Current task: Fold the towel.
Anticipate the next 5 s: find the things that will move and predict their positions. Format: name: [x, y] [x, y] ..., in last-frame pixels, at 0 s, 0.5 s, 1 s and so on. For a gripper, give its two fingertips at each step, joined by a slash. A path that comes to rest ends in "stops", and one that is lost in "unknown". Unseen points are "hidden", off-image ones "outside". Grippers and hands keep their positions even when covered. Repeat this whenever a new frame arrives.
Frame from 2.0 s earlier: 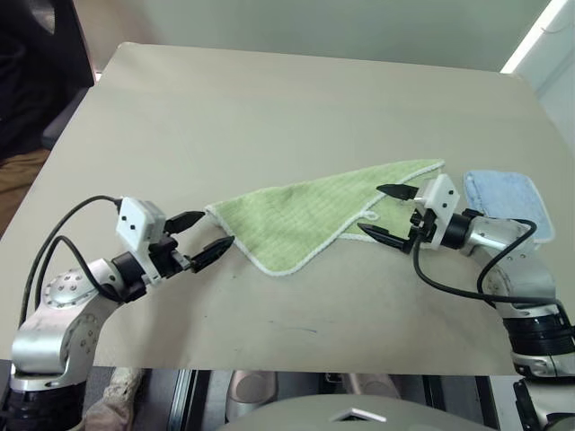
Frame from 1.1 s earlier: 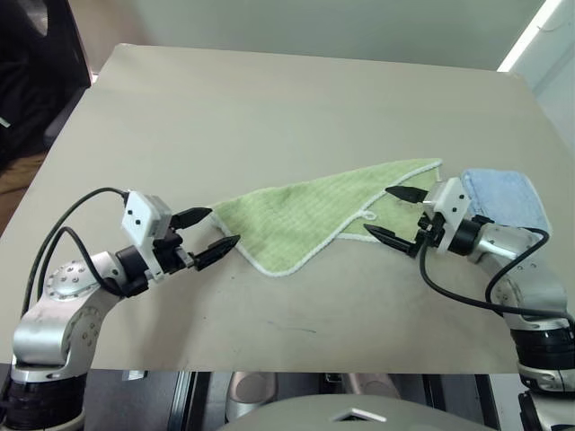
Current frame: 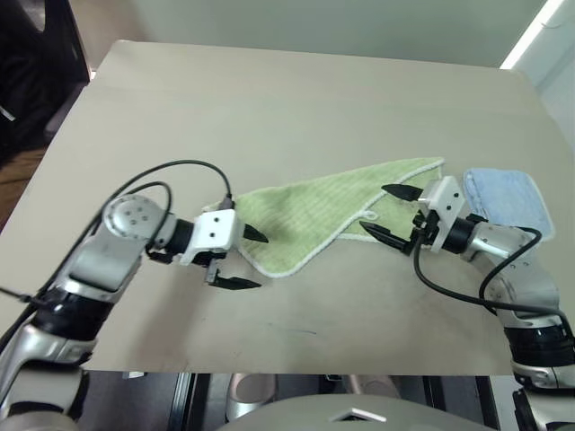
green towel: [323, 212] [323, 212] [319, 211] [314, 221] [311, 224] [311, 224] [311, 223] [329, 199] [305, 65] [296, 191] [287, 202]
left gripper: [269, 242]/[262, 286] [285, 259]/[275, 287] [269, 271]/[268, 276] [240, 280]/[239, 285] [232, 280]/[231, 286] [234, 278]/[233, 285] [235, 279]/[234, 286] [237, 168]/[236, 172] [147, 11]/[148, 16] [190, 191]/[191, 195] [174, 190]/[175, 194]
right gripper: [381, 187]/[359, 222] [389, 189]/[364, 223] [394, 183]/[369, 218] [423, 175]/[400, 211] [449, 167]/[428, 205] [438, 167]/[426, 206] [434, 180]/[434, 190] [456, 139]/[455, 147] [497, 43]/[493, 53] [427, 229]/[423, 237] [423, 233]/[418, 242]

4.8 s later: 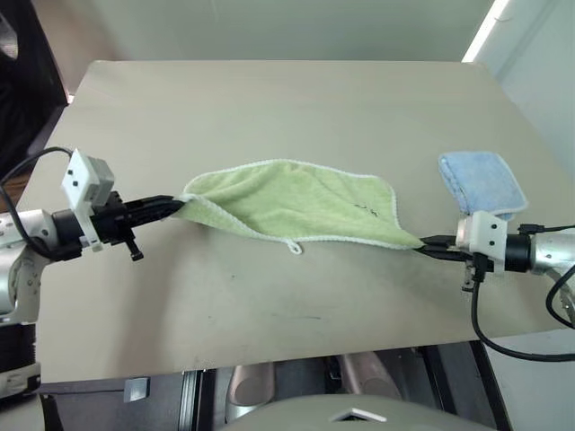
green towel: [291, 205] [279, 198] [282, 178] [273, 185] [264, 192] [267, 199] [267, 195] stops
left gripper: [183, 200]/[184, 204] [156, 170]/[157, 173] [155, 145]/[156, 149] [137, 155]/[138, 159] [119, 165]/[120, 169] [142, 181]/[143, 184] [152, 170]/[153, 173] [139, 164]/[162, 178] [114, 159]/[150, 179] [128, 161]/[163, 183] [151, 165]/[183, 189]
right gripper: [420, 240]/[415, 249] [429, 221]/[423, 229] [431, 163]/[427, 171] [434, 185]/[429, 193] [438, 207]/[430, 215] [417, 188]/[411, 196] [403, 171]/[398, 179] [412, 158]/[400, 185] [425, 167]/[406, 201] [408, 179]/[389, 215] [394, 181]/[377, 216]

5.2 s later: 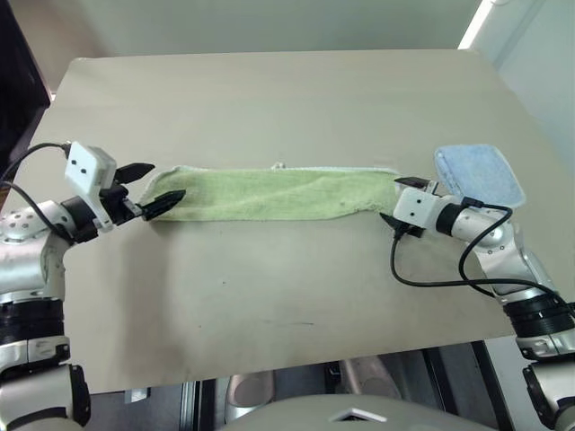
green towel: [269, 194] [279, 192] [285, 195] [286, 196] [282, 196] [278, 196] stops
left gripper: [155, 166]/[186, 190] [155, 166]/[186, 190] [159, 166]/[190, 190] [164, 167]/[194, 191] [170, 168]/[200, 192] [176, 170]/[205, 194] [177, 173]/[206, 196] stops
right gripper: [394, 181]/[379, 213] [405, 186]/[405, 195] [404, 205]/[401, 220] [426, 175]/[401, 201] [406, 189]/[396, 208] [383, 194]/[394, 217] [391, 187]/[401, 211] [398, 193]/[404, 202] [400, 191]/[407, 209] [399, 190]/[407, 214] [391, 191]/[398, 216]

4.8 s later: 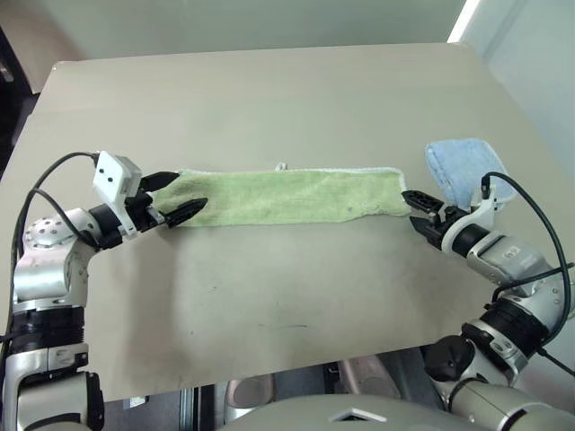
green towel: [278, 196] [278, 196] [278, 196] [281, 196] [307, 193] [315, 191] [298, 195] [293, 196] [291, 196] [287, 198] [286, 199]
left gripper: [180, 175]/[208, 198] [180, 173]/[208, 197] [180, 171]/[208, 196] [180, 171]/[208, 196] [181, 171]/[210, 196] [185, 173]/[213, 196] [189, 175]/[217, 198] [190, 175]/[217, 198] [194, 179]/[222, 202] [195, 201]/[223, 219] [198, 226]/[223, 228]
right gripper: [402, 193]/[409, 216] [375, 189]/[383, 216] [371, 186]/[378, 214] [384, 198]/[390, 214] [412, 185]/[416, 193] [400, 164]/[403, 170] [332, 187]/[333, 192] [327, 178]/[315, 199] [345, 157]/[324, 181] [336, 168]/[327, 178] [330, 157]/[327, 160]

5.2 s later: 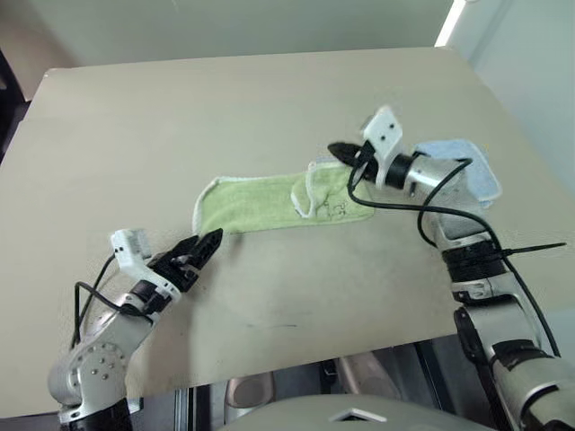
green towel: [286, 199] [284, 202] [297, 200] [297, 200] [295, 203] [283, 198] [305, 181] [310, 195] stops
left gripper: [199, 236]/[223, 229] [201, 241]/[211, 229] [216, 239]/[224, 215] [220, 231]/[227, 202] [219, 214]/[222, 205] [200, 191]/[202, 185] [314, 143]/[315, 139] [343, 209]/[345, 207] [323, 173]/[344, 193] [303, 160]/[309, 167] [302, 188]/[304, 190]
right gripper: [330, 145]/[327, 147] [331, 119]/[329, 122] [331, 119]/[329, 122] [331, 119]/[330, 122] [332, 126]/[330, 129] [356, 174]/[354, 177] [390, 195]/[388, 198] [395, 190]/[394, 193] [387, 178]/[385, 180] [343, 168]/[341, 171] [329, 191]/[327, 193]

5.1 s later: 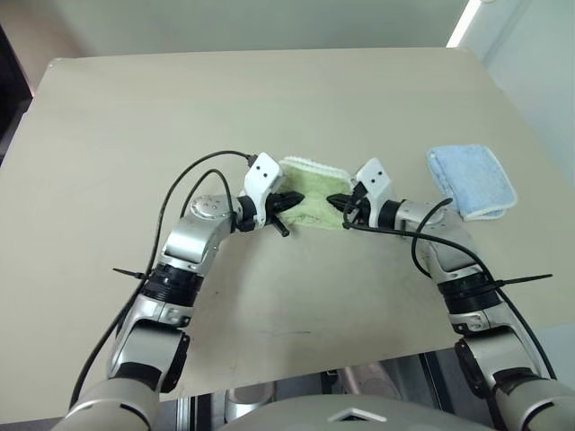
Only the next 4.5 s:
green towel: [310, 193] [310, 193] [312, 193] [323, 195] [318, 187] [277, 175] [117, 155] [75, 187] [72, 194] [65, 199]
left gripper: [303, 195]/[305, 198] [283, 151]/[286, 151] [273, 182]/[278, 176] [301, 204]/[313, 198] [293, 196]/[301, 191] [252, 185]/[255, 180] [105, 174]/[103, 168] [87, 213]/[88, 205] [130, 228]/[151, 218] [215, 205]/[242, 220]
right gripper: [328, 197]/[326, 199] [342, 165]/[341, 168] [353, 158]/[351, 161] [355, 173]/[353, 176] [357, 175]/[355, 178] [359, 176]/[358, 179] [362, 173]/[360, 176] [359, 172]/[357, 175] [362, 182]/[361, 184] [368, 208]/[367, 211]

